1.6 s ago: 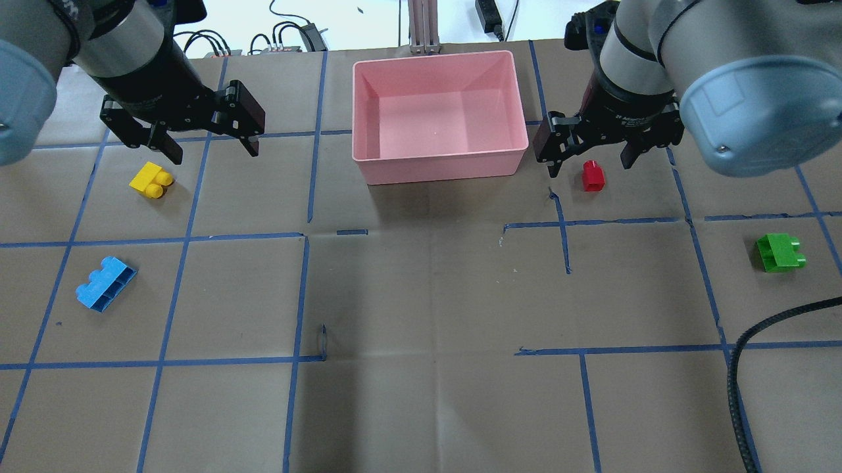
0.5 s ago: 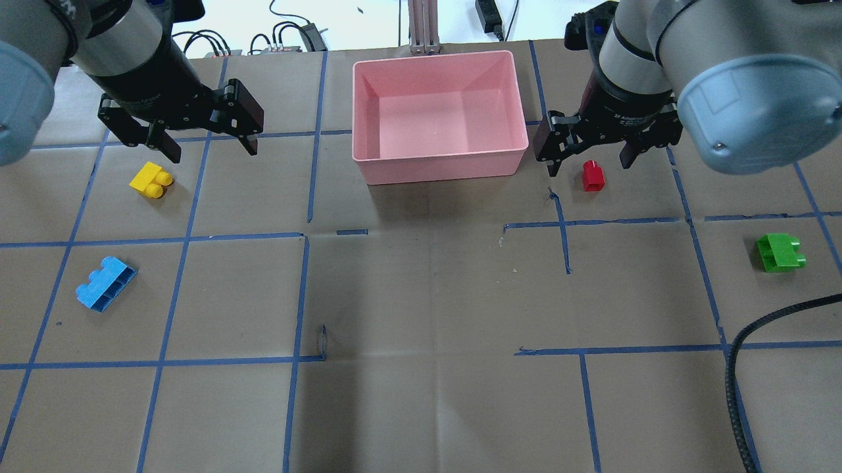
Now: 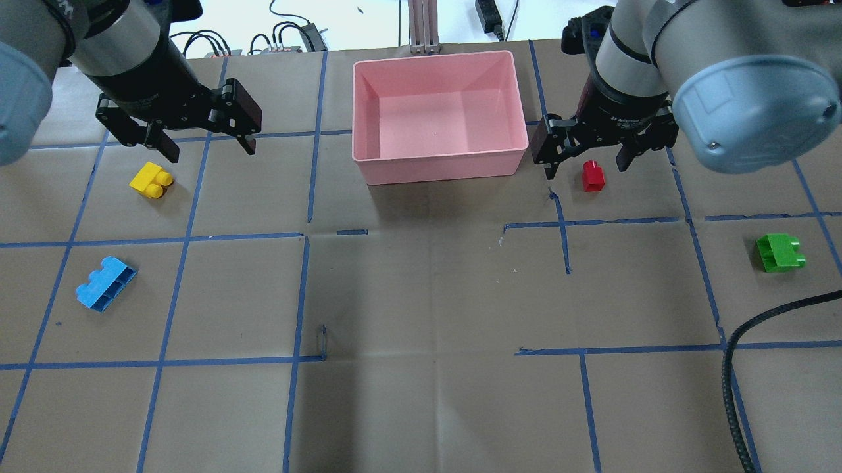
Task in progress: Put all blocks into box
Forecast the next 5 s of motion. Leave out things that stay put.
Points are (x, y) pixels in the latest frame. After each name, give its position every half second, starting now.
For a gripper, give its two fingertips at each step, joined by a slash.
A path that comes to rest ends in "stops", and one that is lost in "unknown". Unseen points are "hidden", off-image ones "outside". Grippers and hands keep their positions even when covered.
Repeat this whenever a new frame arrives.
blue block: (105, 284) (105, 284) (105, 284) (105, 284) (105, 284) (105, 284) (105, 284) (105, 284) (106, 284) (107, 285) (97, 261)
robot's left gripper: (182, 157)/(251, 149) (112, 152)/(178, 151) (8, 169)/(65, 180) outside/(4, 207) (6, 202)/(42, 225) (58, 235)/(94, 257) (75, 256)/(108, 276) (95, 268)/(126, 287) (100, 269)/(130, 289) (105, 269)/(131, 289) (108, 271)/(127, 285)
robot's right gripper: (550, 174)/(616, 167) (547, 165)/(612, 158) (548, 163)/(613, 157) (637, 150)/(700, 139) (737, 151)/(797, 140) (772, 180)/(829, 176) (775, 214)/(830, 213) (769, 231)/(821, 229) (775, 240)/(826, 239) (766, 250)/(815, 248) (762, 256)/(811, 255)

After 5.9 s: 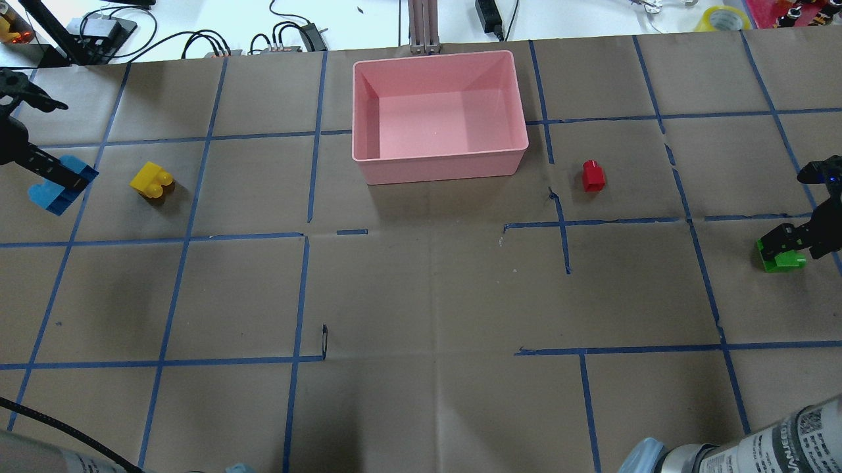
blue block: (62, 185) (131, 118) (236, 71) (323, 67) (378, 86) (392, 107) (403, 131) stops
green block: (780, 252) (783, 252) (799, 238) (819, 195) (837, 138) (802, 104) (750, 90) (655, 60) (519, 55) (461, 77) (447, 100)
robot's left gripper: (64, 172)/(88, 186) (118, 97)/(147, 107) (221, 57)/(255, 58) (333, 50)/(366, 46) (370, 80)/(400, 75) (376, 101)/(405, 96) (369, 92)/(409, 83) (328, 59)/(377, 47) (220, 49)/(271, 41) (121, 70)/(169, 68) (76, 111)/(113, 123)
robot's right gripper: (766, 256)/(812, 255) (771, 258)/(803, 257) (781, 247)/(815, 245) (823, 206)/outside (841, 145)/outside (777, 108)/(817, 107) (729, 93)/(769, 93) (628, 63)/(666, 66) (500, 59)/(533, 66) (444, 80)/(475, 88) (429, 78)/(474, 91)

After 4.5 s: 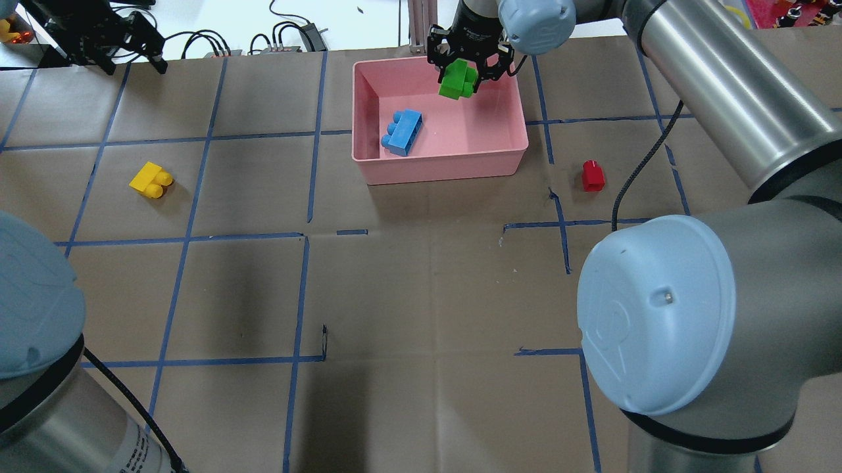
green block: (458, 79) (446, 101) (435, 124) (430, 134) stops
yellow block: (151, 180) (151, 180) (151, 180) (151, 180) (151, 180) (151, 180) (151, 180) (149, 179) (134, 156) (174, 121) (250, 85)
red block: (593, 175) (593, 175) (593, 175) (593, 175) (593, 175) (593, 175) (593, 175) (595, 177) (600, 165) (610, 137) (622, 104)
robot's left gripper: (116, 72)/(164, 71) (76, 114)/(113, 126) (97, 142)/(126, 163) (121, 159)/(152, 177) (138, 167)/(168, 183) (144, 170)/(172, 186) (147, 175)/(170, 187) (147, 176)/(166, 187) (133, 156)/(153, 167) (130, 101)/(155, 110) (216, 58)/(247, 59)
robot's right gripper: (443, 81)/(474, 89) (430, 77)/(475, 90) (494, 55)/(544, 61) (577, 62)/(631, 59) (581, 113)/(629, 109) (580, 153)/(626, 150) (577, 185)/(620, 182) (581, 192)/(607, 191) (587, 183)/(604, 182) (607, 146)/(625, 145) (626, 112)/(646, 111)

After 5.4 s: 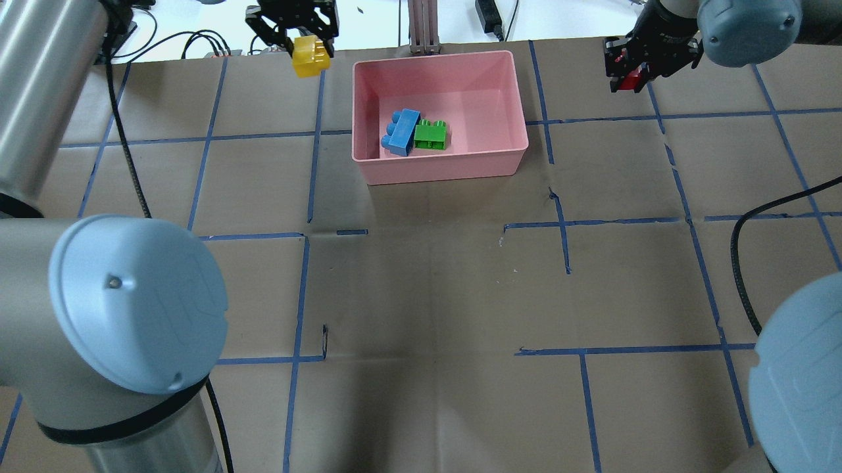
yellow block: (311, 55) (386, 82) (381, 120) stops
red block: (631, 78) (570, 79) (502, 87) (472, 86) (456, 113) (484, 106) stops
robot's left gripper: (300, 59)/(331, 54) (373, 83)/(401, 76) (370, 84)/(414, 73) (316, 61)/(365, 51) (252, 74)/(307, 66) (214, 101)/(277, 95) (200, 104)/(266, 100) (199, 115)/(266, 113) (198, 121)/(264, 120) stops
robot's right gripper: (612, 89)/(631, 90) (552, 85)/(570, 90) (485, 94)/(501, 102) (454, 90)/(469, 99) (438, 85)/(466, 101) (444, 75)/(485, 97) (508, 81)/(555, 90) (552, 101)/(607, 100) (576, 151)/(640, 147) (586, 192)/(655, 186) (544, 203)/(611, 201)

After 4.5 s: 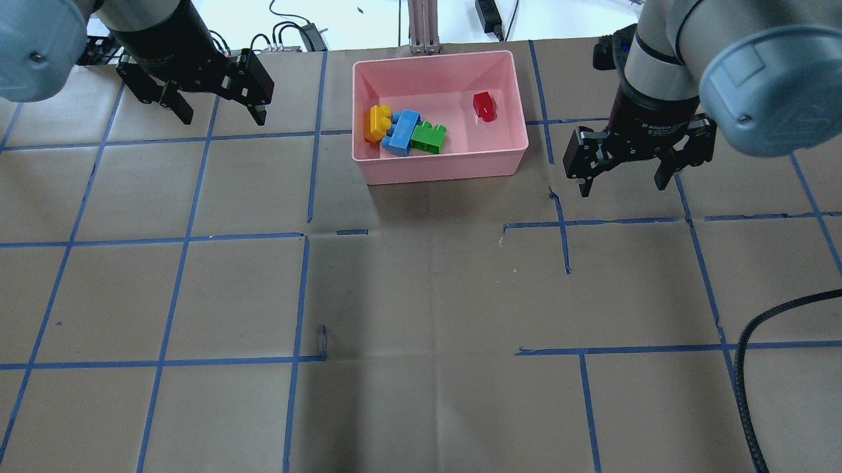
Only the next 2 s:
robot's right gripper: (583, 192)/(652, 186) (543, 203)/(611, 201) (546, 193)/(617, 192) stops

